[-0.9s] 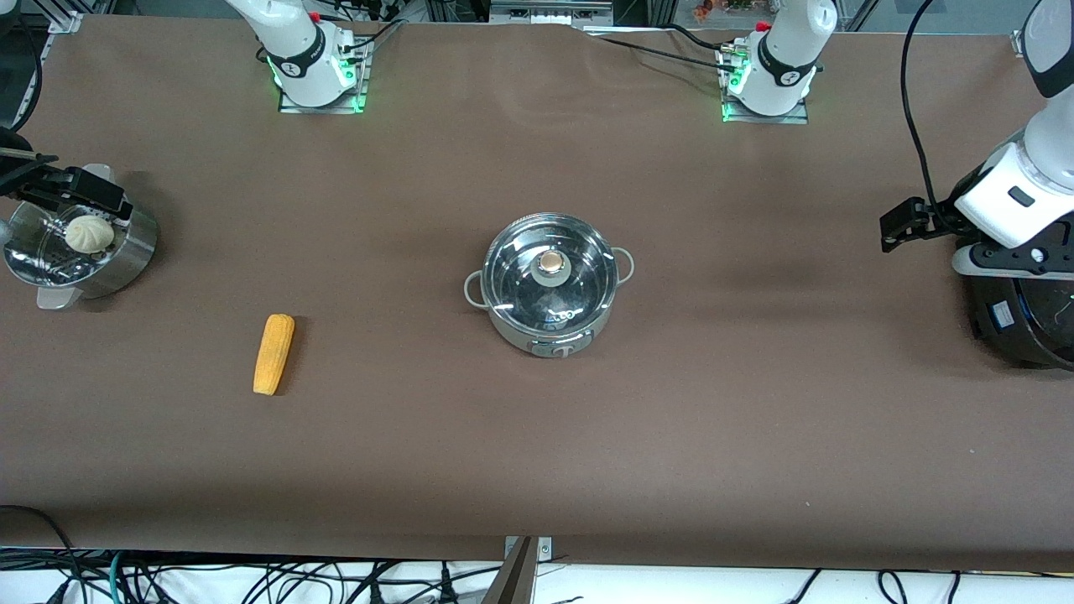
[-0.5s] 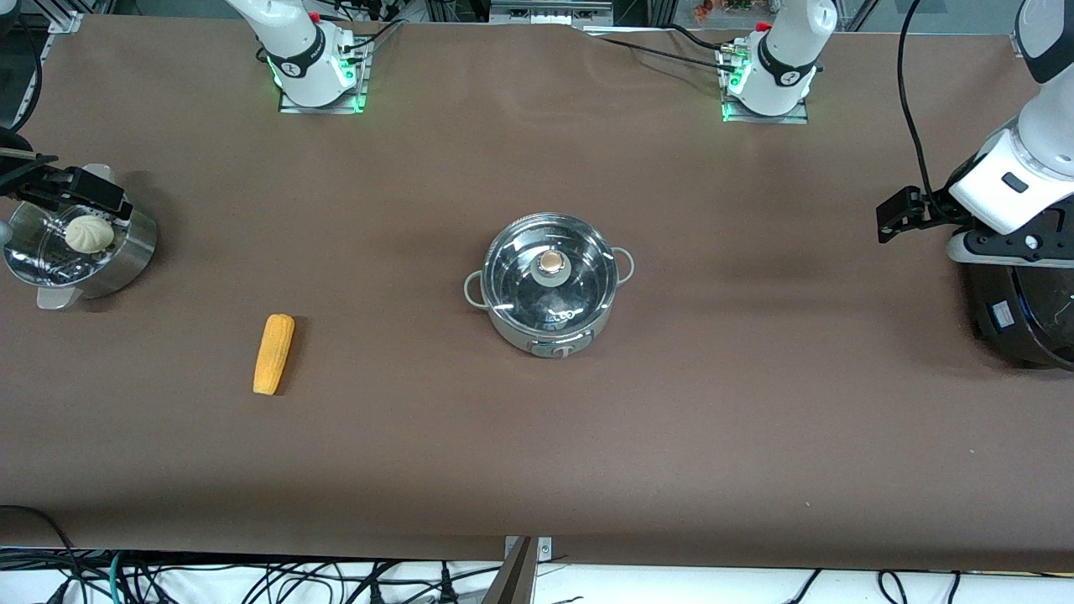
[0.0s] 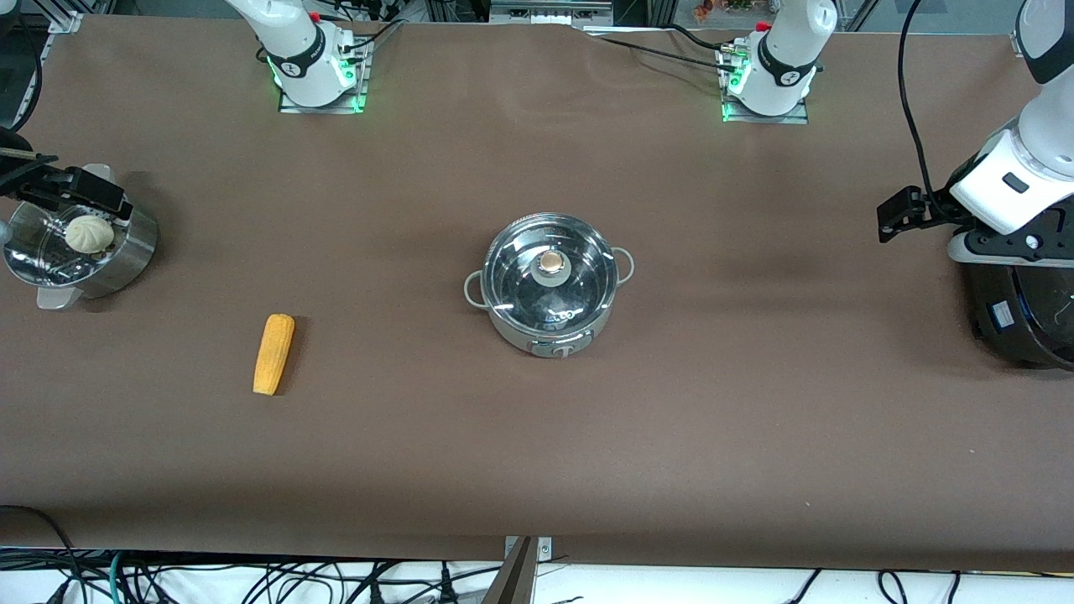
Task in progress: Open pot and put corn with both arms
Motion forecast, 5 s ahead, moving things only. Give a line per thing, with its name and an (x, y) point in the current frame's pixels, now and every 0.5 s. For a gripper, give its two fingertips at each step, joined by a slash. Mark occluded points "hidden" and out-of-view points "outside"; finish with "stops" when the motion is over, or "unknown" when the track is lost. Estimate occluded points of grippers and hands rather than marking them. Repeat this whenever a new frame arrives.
yellow corn cob: (274, 354) (274, 354) (274, 354) (274, 354) (274, 354) (274, 354) (275, 355) (280, 357) (283, 336) (416, 291) (513, 282)
glass pot lid: (549, 270) (549, 270) (549, 270) (549, 270) (549, 270) (549, 270) (549, 270) (549, 270) (569, 278) (778, 300) (805, 317)
robot's left gripper: (883, 236)/(953, 240) (884, 237)/(954, 240) (849, 232)/(916, 239) (695, 219)/(758, 230) (544, 257)/(599, 259) (516, 270)/(565, 273) (521, 263)/(568, 266) (536, 261)/(562, 264) (550, 259)/(578, 262) (791, 274)/(823, 284) (811, 319)/(836, 328)
robot's right gripper: (60, 205)/(126, 213) (60, 205)/(126, 213) (60, 205)/(125, 213) (59, 214)/(124, 223) (158, 301)/(209, 308) (237, 352)/(280, 356) (259, 349)/(294, 353) (274, 353)/(294, 355) (291, 336)/(303, 337) (407, 306)/(410, 306) (528, 274)/(531, 274)

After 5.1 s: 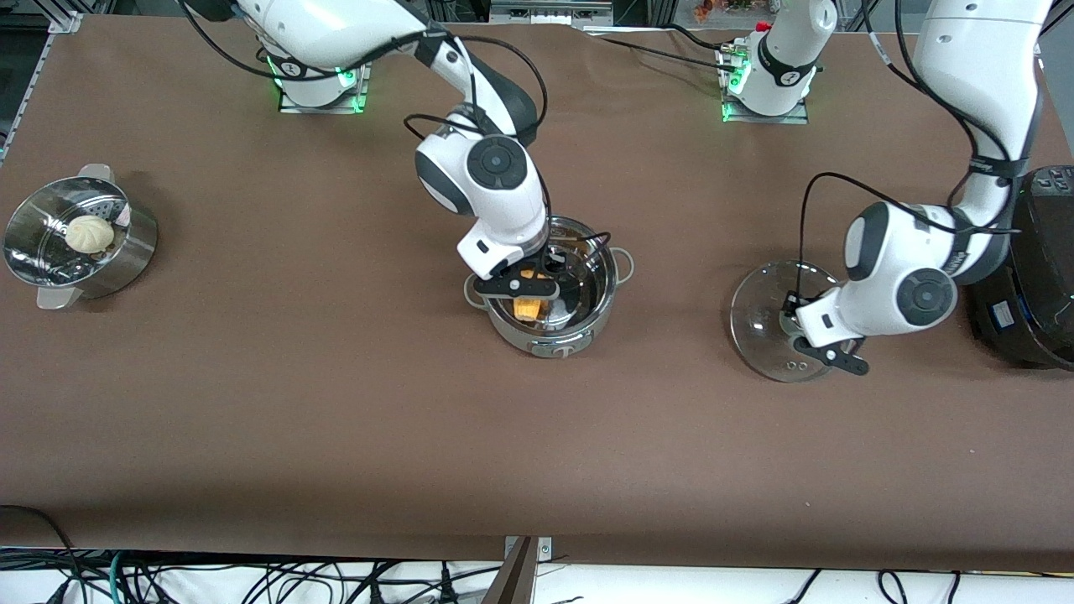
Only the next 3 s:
robot's left gripper: (792, 313)/(815, 322) (805, 278)/(856, 297) (878, 243)/(949, 248) (864, 237)/(932, 237) (866, 224)/(934, 224) stops
robot's right gripper: (532, 281)/(534, 281) (541, 289)/(543, 289) (528, 289)/(558, 289) (511, 298)/(559, 299) (305, 330)/(368, 335) (101, 283)/(166, 297) (34, 242)/(104, 246)

